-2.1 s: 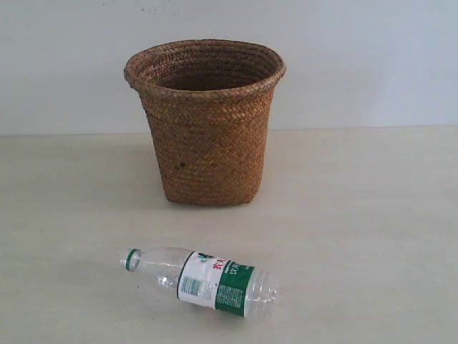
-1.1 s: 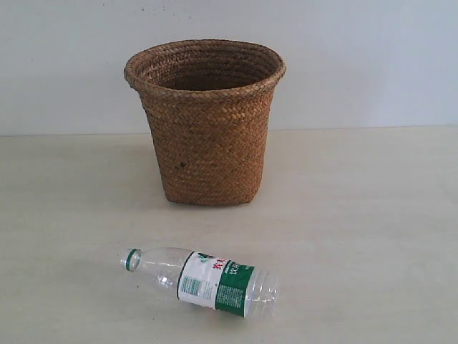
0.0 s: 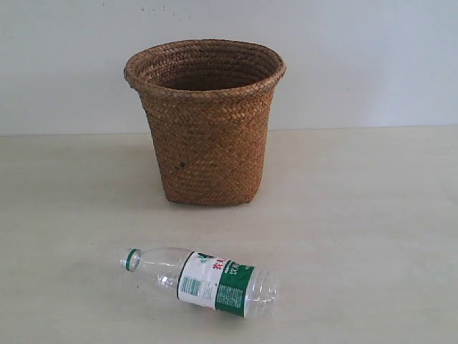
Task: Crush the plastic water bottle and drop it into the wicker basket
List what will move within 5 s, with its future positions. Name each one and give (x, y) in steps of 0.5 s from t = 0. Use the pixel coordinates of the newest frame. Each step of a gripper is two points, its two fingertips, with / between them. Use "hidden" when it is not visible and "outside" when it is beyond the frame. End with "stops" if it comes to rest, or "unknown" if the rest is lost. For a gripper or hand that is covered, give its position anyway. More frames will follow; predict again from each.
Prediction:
clear plastic water bottle: (203, 281) (203, 281) (203, 281) (203, 281) (204, 280) (206, 279) (212, 279) (213, 289) (213, 273) stops
robot's left gripper: outside (27, 195)/(27, 199) (119, 210)/(109, 250) (129, 233)/(117, 272) (136, 241)/(122, 280) (138, 252)/(124, 289) (151, 252)/(142, 279) (148, 268)/(140, 295) stops

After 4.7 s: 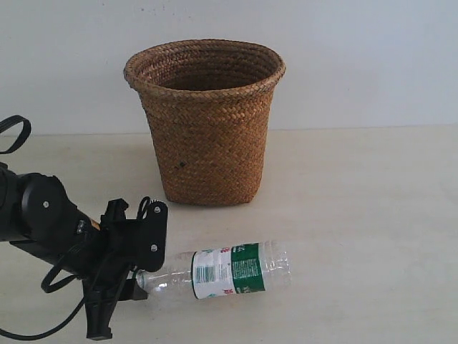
clear plastic water bottle: (213, 273) (213, 273) (213, 272) (213, 272) (213, 272) (220, 266) (215, 272) stops
robot's left gripper: (145, 268)/(142, 296) (145, 270)/(142, 297) (145, 269)/(142, 296) (145, 268)/(143, 295) (145, 268)/(143, 295) (147, 263)/(145, 289) (146, 266)/(144, 293) (146, 265)/(142, 292) (146, 265)/(142, 292) (146, 261)/(143, 288) (147, 259)/(143, 286)
robot's right gripper: outside outside (379, 97)/(379, 98) (261, 214)/(262, 215) (256, 229)/(256, 229) (258, 263)/(259, 263) (247, 229)/(248, 229) (244, 247)/(245, 247) (243, 254)/(244, 254) (254, 264)/(255, 264) (251, 274)/(252, 274)

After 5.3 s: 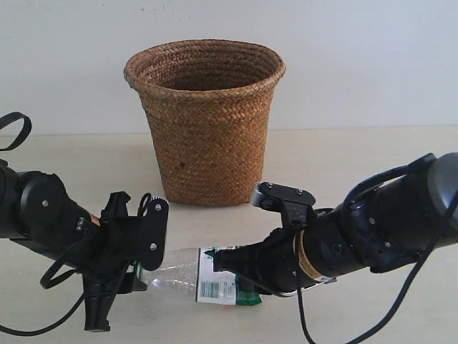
clear plastic water bottle: (215, 276) (215, 274) (215, 274) (215, 274) (215, 274) (215, 272) (214, 263) (214, 261) (214, 259) (215, 256) (214, 264)
robot's right gripper: (248, 291)/(249, 291) (246, 278)/(247, 278) (227, 243)/(227, 243) (217, 253)/(218, 253) (209, 244)/(210, 244) (201, 252)/(202, 252) (197, 267)/(197, 267) (198, 268)/(199, 268) (200, 273)/(201, 273) (200, 262)/(201, 262) (244, 213)/(244, 213)

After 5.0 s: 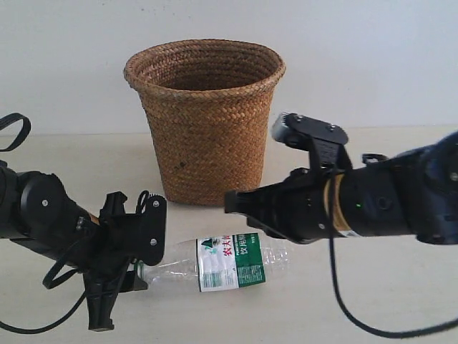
clear plastic water bottle: (214, 264) (216, 254) (215, 234) (214, 214) (214, 189) (216, 144) (217, 99) (214, 69) (198, 105) (209, 140) (209, 140)
robot's left gripper: (145, 259)/(143, 285) (146, 251)/(144, 278) (151, 233)/(149, 263) (131, 225)/(132, 262) (108, 114)/(110, 148) (110, 215)/(106, 249) (126, 51)/(133, 84) outside/(127, 64) (70, 3)/(105, 79) (100, 117)/(102, 121) (172, 246)/(173, 251)
robot's right gripper: (244, 213)/(244, 213) (324, 237)/(324, 237) (388, 228)/(389, 228) (387, 229)/(388, 229) (388, 228)/(389, 228) (388, 232)/(389, 232) (387, 232)/(387, 232) (370, 239)/(371, 239) (371, 239)/(372, 239) (380, 235)/(380, 235) (400, 222)/(401, 222)

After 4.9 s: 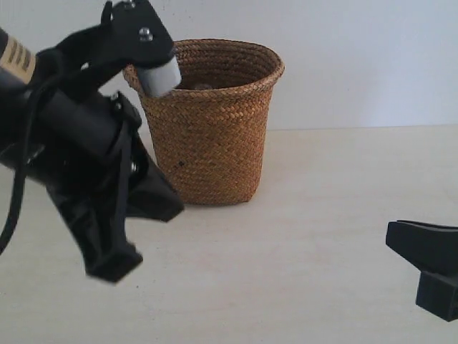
robot's left gripper: (171, 202)/(172, 206) (197, 262)/(200, 267) (184, 229)/(186, 235) outside outside outside outside stops
robot's right gripper: (388, 230)/(389, 230) (417, 212)/(417, 212) (417, 212)/(418, 212) (418, 212)/(418, 212) (418, 212)/(419, 212) (418, 212)/(419, 212) (418, 212)/(419, 212) (418, 212)/(419, 212) outside outside outside

